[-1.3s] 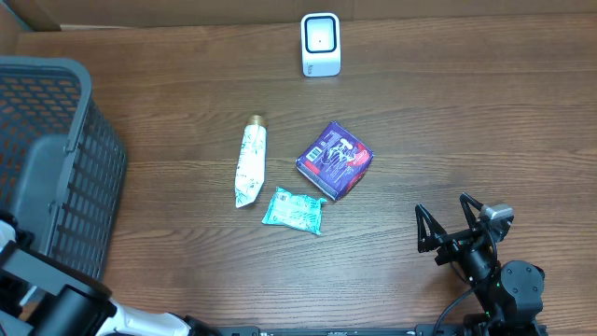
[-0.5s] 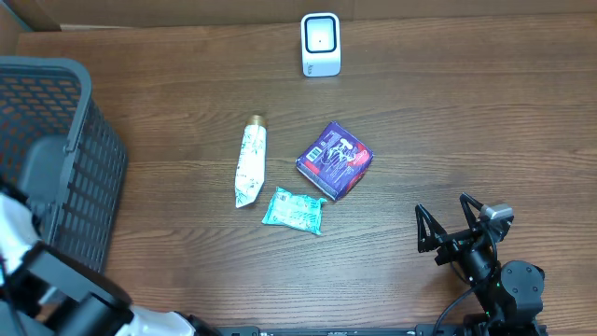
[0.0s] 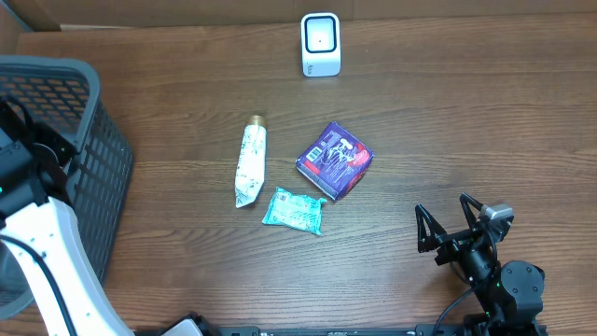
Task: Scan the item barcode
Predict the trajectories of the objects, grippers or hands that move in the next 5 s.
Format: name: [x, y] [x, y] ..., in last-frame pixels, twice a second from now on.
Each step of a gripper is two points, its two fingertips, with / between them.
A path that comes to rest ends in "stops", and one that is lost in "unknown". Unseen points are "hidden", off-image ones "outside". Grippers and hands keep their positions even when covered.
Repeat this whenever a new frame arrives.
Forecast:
grey plastic basket: [56, 182] [62, 182] [68, 182] [75, 182] [75, 182] [73, 180] [65, 170] [57, 161] stops
green snack pouch: hidden hidden hidden [244, 152] [279, 173] stops
left gripper: [62, 168]/[56, 177] [123, 160]/[119, 174] [185, 152]/[182, 171] [246, 145]/[244, 168] [283, 154]/[277, 177] [251, 111]/[243, 143] [184, 95]/[184, 129] [182, 83]/[182, 115] [221, 90]/[218, 114] [227, 103]/[225, 118] [228, 103]/[226, 118]

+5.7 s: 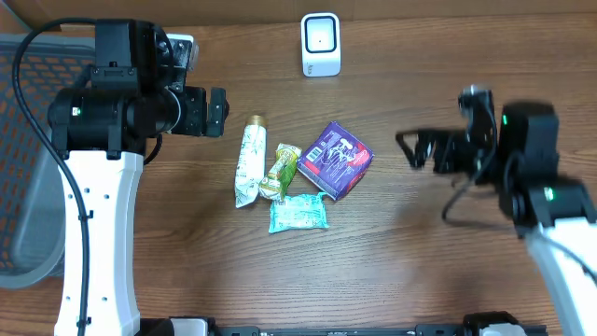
purple package: [335, 161] [334, 161] [334, 161] [333, 161] [352, 135] [372, 109] [391, 82] [379, 78] hidden [362, 21] [347, 16]
right gripper: [398, 136]/[413, 164] [380, 142]/[393, 164] [362, 147]/[373, 164] [343, 153]/[354, 163] [368, 130]/[377, 140] [394, 108]/[400, 117] [419, 85]/[423, 94] [406, 82]/[410, 91] [371, 6]/[377, 9] [354, 17]/[357, 24] [336, 18]/[340, 23]

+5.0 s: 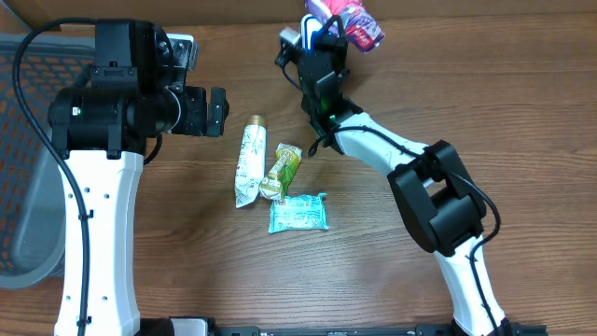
purple package: [347, 16] [344, 16] [368, 33] [408, 98] [453, 158] [464, 165] [437, 145] stops
teal wipes packet: [298, 213] [298, 213] [298, 213] [298, 213] [298, 213] [298, 213] [298, 213] [298, 213] [298, 213] [303, 216] [326, 200]
right gripper: [336, 18]/[340, 23] [334, 18]/[339, 23] [364, 28]/[369, 35] [414, 86]/[418, 96] [470, 144]/[472, 157] [473, 148]/[473, 162] [418, 124]/[408, 147] [359, 166]/[362, 179] [320, 194]/[331, 201] [321, 203]/[328, 208] [346, 191]/[350, 197]

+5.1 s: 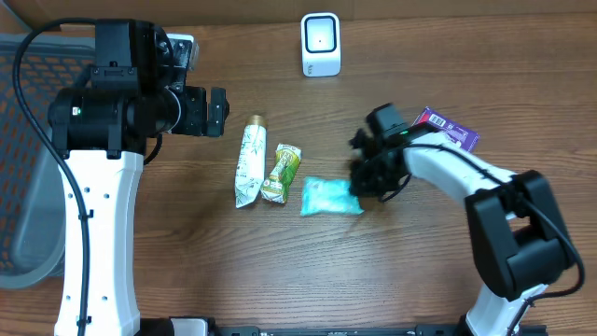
teal wipes packet: [331, 196] [340, 189] [338, 189] [339, 171] [358, 133] [369, 111] [363, 63] [350, 21] [341, 21] [345, 30] [366, 54]
right gripper: [352, 188]/[355, 194] [351, 183]/[355, 189] [350, 184]/[355, 190] [353, 165]/[357, 172] [378, 132]/[382, 137] [389, 111]/[393, 117] [373, 61]/[378, 66] [354, 22]/[359, 26] [342, 19]/[346, 24] [344, 28]/[349, 32] [374, 55]/[377, 61]

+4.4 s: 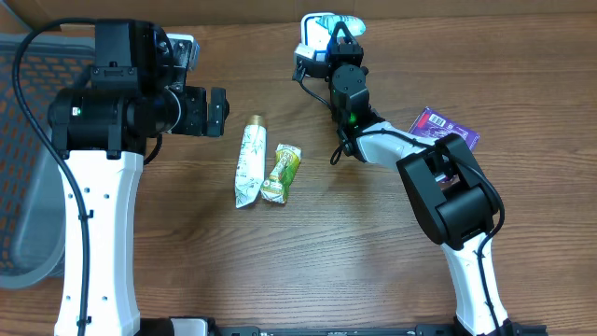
green snack pouch: [282, 174] [282, 174] [282, 174] [282, 174] [282, 174] [282, 174] [282, 174] [284, 175] [286, 176] [306, 171] [318, 166]
teal wipes packet: [340, 25] [362, 49] [383, 72] [405, 96] [447, 137] [449, 137] hidden hidden hidden [450, 137] [450, 137]
right gripper: [339, 22]/[343, 26] [368, 49]/[371, 55] [397, 76]/[399, 84] [426, 103]/[427, 113] [458, 134]/[462, 142] [446, 117]/[464, 132] [342, 112]/[354, 127] [322, 132]/[329, 149] [301, 153]/[304, 171] [312, 159]/[311, 175] [326, 157]/[331, 170]

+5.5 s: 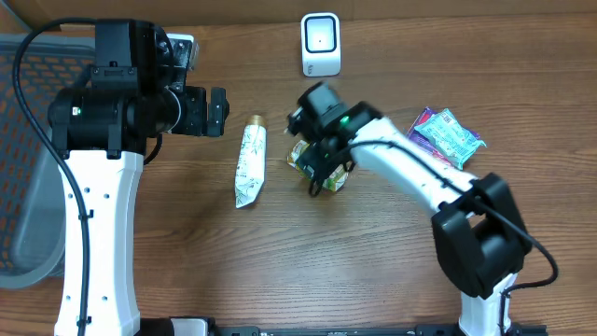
right gripper: [303, 162]/[319, 180] [307, 175]/[330, 193] [306, 174]/[324, 191] [307, 160]/[316, 178] [314, 148]/[318, 167] [310, 157]/[313, 178] [309, 163]/[312, 184] [315, 158]/[321, 178] [314, 130]/[321, 145] [300, 137]/[309, 153] [301, 146]/[309, 156]

